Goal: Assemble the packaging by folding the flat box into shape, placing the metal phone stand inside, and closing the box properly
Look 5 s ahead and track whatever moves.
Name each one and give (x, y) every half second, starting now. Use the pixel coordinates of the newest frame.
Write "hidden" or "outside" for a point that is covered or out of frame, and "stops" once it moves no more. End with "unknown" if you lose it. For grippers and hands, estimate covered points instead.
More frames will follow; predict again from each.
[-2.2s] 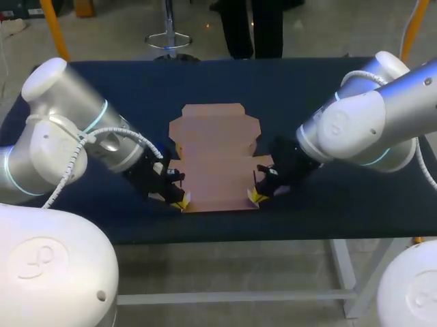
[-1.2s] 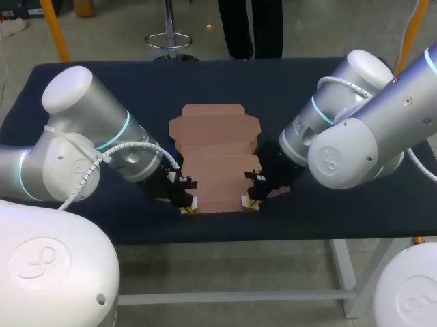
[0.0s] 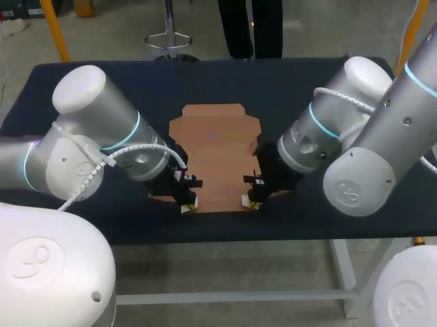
robot's left gripper: (190, 204) (183, 197) (174, 184) (161, 164) (161, 160) (160, 141) (155, 124) (155, 121) (157, 117) (156, 118) (154, 121)
robot's right gripper: (253, 203) (269, 193) (282, 175) (299, 151) (302, 149) (301, 142) (286, 133) (282, 132) (271, 128) (271, 128) (267, 126)

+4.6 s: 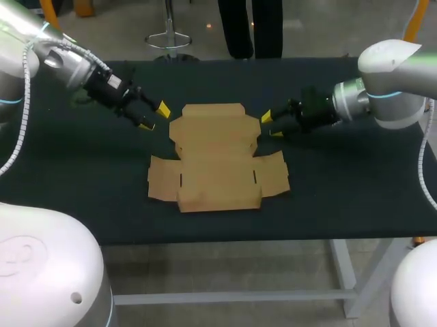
brown cardboard box: (218, 160) (218, 160) (217, 160) (217, 160) (215, 159) (215, 157) (215, 153) (216, 149) (218, 145) (218, 142) (218, 140)
robot's left gripper: (156, 119) (153, 121) (150, 122) (146, 125) (143, 127) (144, 129) (148, 128) (148, 126) (145, 112) (155, 98) (155, 98)
robot's right gripper: (271, 127) (266, 126) (261, 127) (254, 128) (250, 129) (251, 127) (256, 123) (254, 119) (260, 110) (262, 107) (262, 106)

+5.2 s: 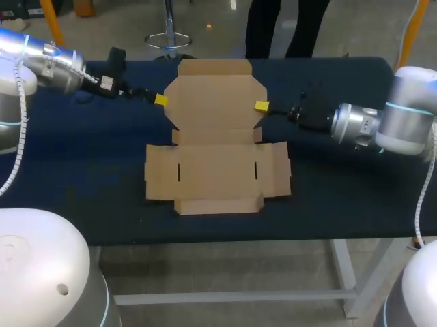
brown cardboard box: (217, 140) (215, 137) (213, 133) (210, 130) (209, 129) (208, 129) (209, 128) (208, 125) (208, 121) (210, 115) (213, 111)
robot's left gripper: (157, 98) (166, 98) (176, 97) (183, 96) (187, 95) (186, 96) (186, 96) (186, 95) (185, 90) (188, 84) (190, 80)
robot's right gripper: (261, 106) (259, 103) (258, 100) (256, 98) (255, 98) (255, 97) (256, 97) (258, 96) (276, 100) (289, 111) (289, 111)

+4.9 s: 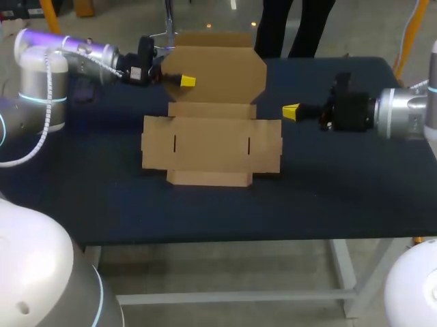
brown cardboard box: (212, 112) (214, 108) (218, 103) (221, 96) (225, 91) (225, 93) (223, 97) (222, 98) stops
robot's left gripper: (190, 80) (190, 76) (193, 73) (196, 67) (198, 63) (198, 67) (198, 69) (196, 72) stops
robot's right gripper: (289, 111) (287, 111) (302, 122) (317, 139) (318, 148) (310, 158) (299, 163) (290, 163) (281, 162) (273, 165) (252, 170)

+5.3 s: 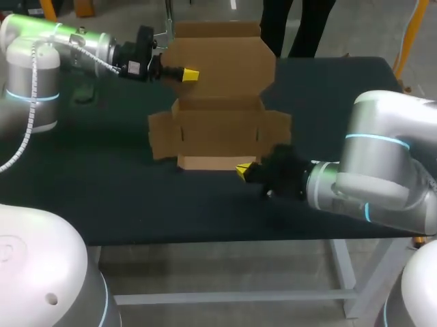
brown cardboard box: (219, 98) (219, 99) (219, 99) (219, 99) (219, 99) (219, 99) (219, 99) (220, 100) (221, 104) (222, 110) (223, 114)
robot's left gripper: (192, 74) (192, 75) (192, 75) (192, 75) (192, 75) (192, 75) (192, 75) (193, 77) (195, 85) (196, 98) (197, 105)
robot's right gripper: (243, 169) (233, 170) (227, 170) (220, 169) stops

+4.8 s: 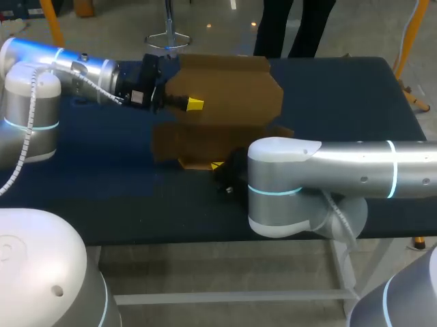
robot's left gripper: (197, 103) (197, 109) stops
robot's right gripper: (218, 168) (218, 167) (218, 168) (218, 168) (218, 168) (216, 168) (224, 174) (237, 181) (248, 189) (259, 197) (277, 200)

